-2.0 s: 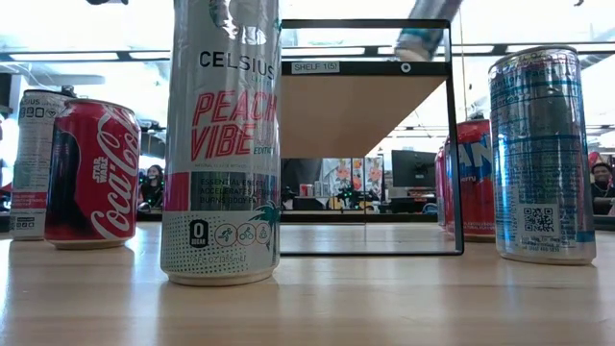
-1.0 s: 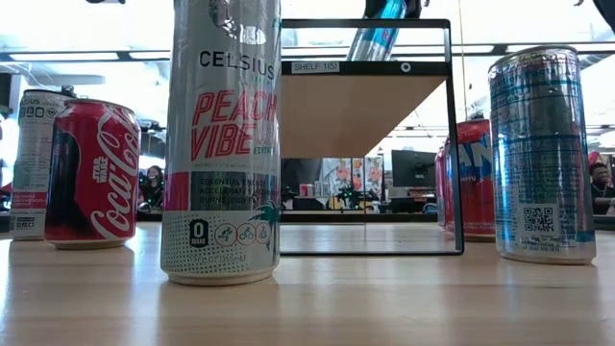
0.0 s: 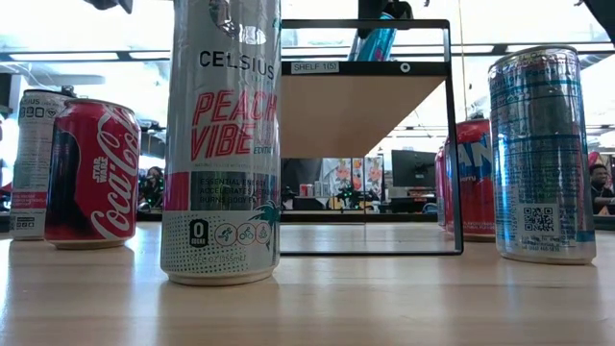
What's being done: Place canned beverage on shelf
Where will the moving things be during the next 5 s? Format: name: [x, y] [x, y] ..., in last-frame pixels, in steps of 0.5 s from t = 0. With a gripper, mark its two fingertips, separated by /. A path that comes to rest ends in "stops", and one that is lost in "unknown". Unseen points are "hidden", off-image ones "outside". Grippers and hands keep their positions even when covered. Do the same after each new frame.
robot's left gripper: outside [321, 28]/[325, 9] [337, 43]/[348, 19] [348, 56]/[365, 38] [362, 70]/[381, 54] [360, 73]/[377, 61] [362, 72]/[376, 63] [362, 73]/[375, 63] [362, 73]/[375, 64] [361, 79]/[374, 71] [361, 79]/[373, 70]
robot's right gripper: [368, 43]/[376, 57] [368, 43]/[375, 57] [368, 43]/[375, 57] [367, 43]/[375, 58] [367, 43]/[375, 57] [366, 42]/[374, 57] [363, 40]/[374, 61] [359, 40]/[370, 59] [354, 39]/[366, 58] [342, 32]/[354, 53] [330, 6]/[342, 29]

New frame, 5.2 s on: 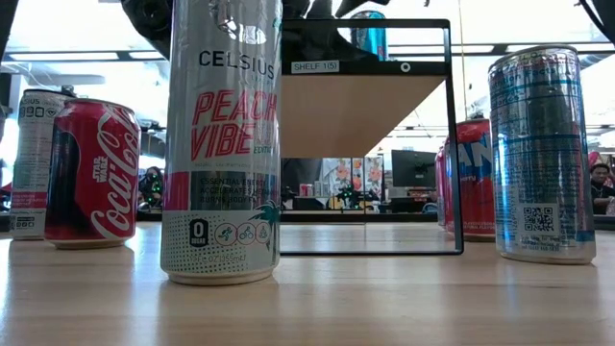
slim blue and silver Red Bull can: [369, 56] [369, 56] [369, 56] [369, 56] [369, 56] [369, 56] [369, 56] [369, 56] [369, 56] [358, 57] [349, 57]
robot's left gripper: [359, 74]/[372, 65] [344, 65]/[358, 54] [311, 16]/outside outside outside outside outside outside outside stops
robot's right gripper: outside/[341, 18] outside outside outside [417, 2]/[417, 2] [430, 53]/[430, 54] [409, 73]/[409, 73] [397, 77]/[397, 77] [392, 72]/[392, 72] [380, 76]/[380, 76] [366, 76]/[366, 76]

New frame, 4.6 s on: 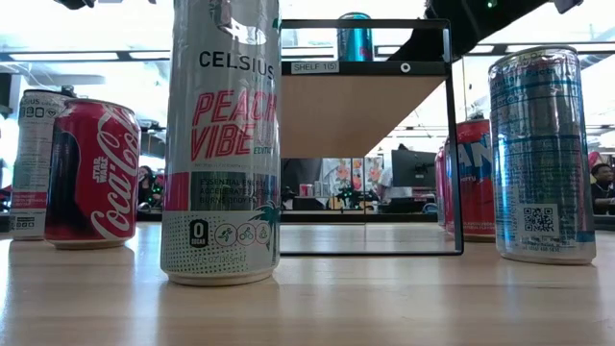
slim blue and silver Red Bull can: [356, 57] [347, 57] [347, 57] [346, 57] [344, 56] [340, 56] [330, 56] [319, 57] [311, 57] [304, 57] [297, 57]
robot's left gripper: [266, 1]/outside [266, 2]/outside [266, 3]/outside [266, 3]/outside [266, 3]/outside [266, 4]/outside [266, 2]/outside [266, 2]/outside [266, 3]/outside [264, 1]/outside outside
robot's right gripper: [377, 77]/[377, 77] [367, 76]/[367, 76] [379, 63]/[379, 63] [366, 71]/[366, 71] [365, 73]/[365, 73] [365, 70]/[365, 70] [360, 58]/[360, 58] [343, 72]/[343, 72] [337, 69]/[337, 69] [315, 76]/[315, 76] [305, 86]/[305, 86]

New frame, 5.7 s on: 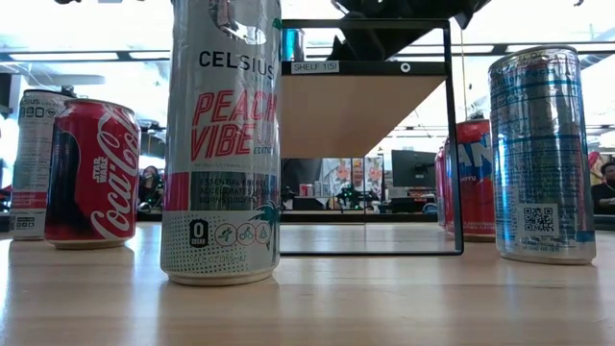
robot's left gripper: [255, 0]/outside [255, 1]/outside [255, 0]/outside outside outside outside outside outside outside outside outside
robot's right gripper: [309, 89]/[309, 89] [307, 92]/[307, 92] [302, 85]/[302, 85] [306, 99]/[306, 99] [298, 90]/[298, 90] [311, 86]/[311, 86] [351, 43]/[351, 43] outside outside [553, 53]/[553, 53] outside

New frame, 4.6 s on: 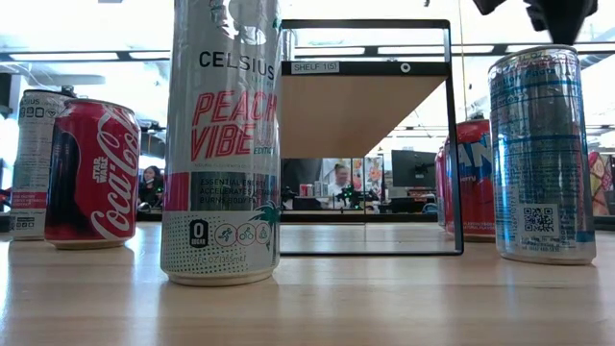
robot's right gripper: [572, 50]/[572, 50] outside outside [536, 14]/[536, 14] outside [330, 53]/[330, 53] [321, 71]/[321, 71] [307, 69]/[307, 69] [304, 69]/[304, 69] [296, 77]/[296, 77] [316, 64]/[317, 64]

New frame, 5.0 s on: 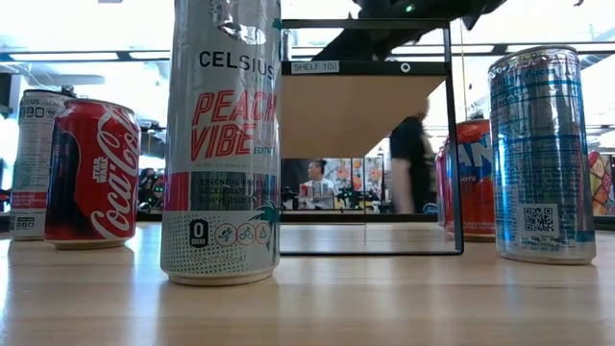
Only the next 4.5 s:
robot's right gripper: [316, 64]/[317, 64] [351, 20]/[351, 20] [407, 22]/[407, 22] [480, 18]/[480, 18] [569, 69]/[569, 69] [537, 75]/[537, 75] [474, 47]/[474, 47] [468, 76]/[468, 76] [452, 73]/[452, 73] [451, 73]/[451, 73]

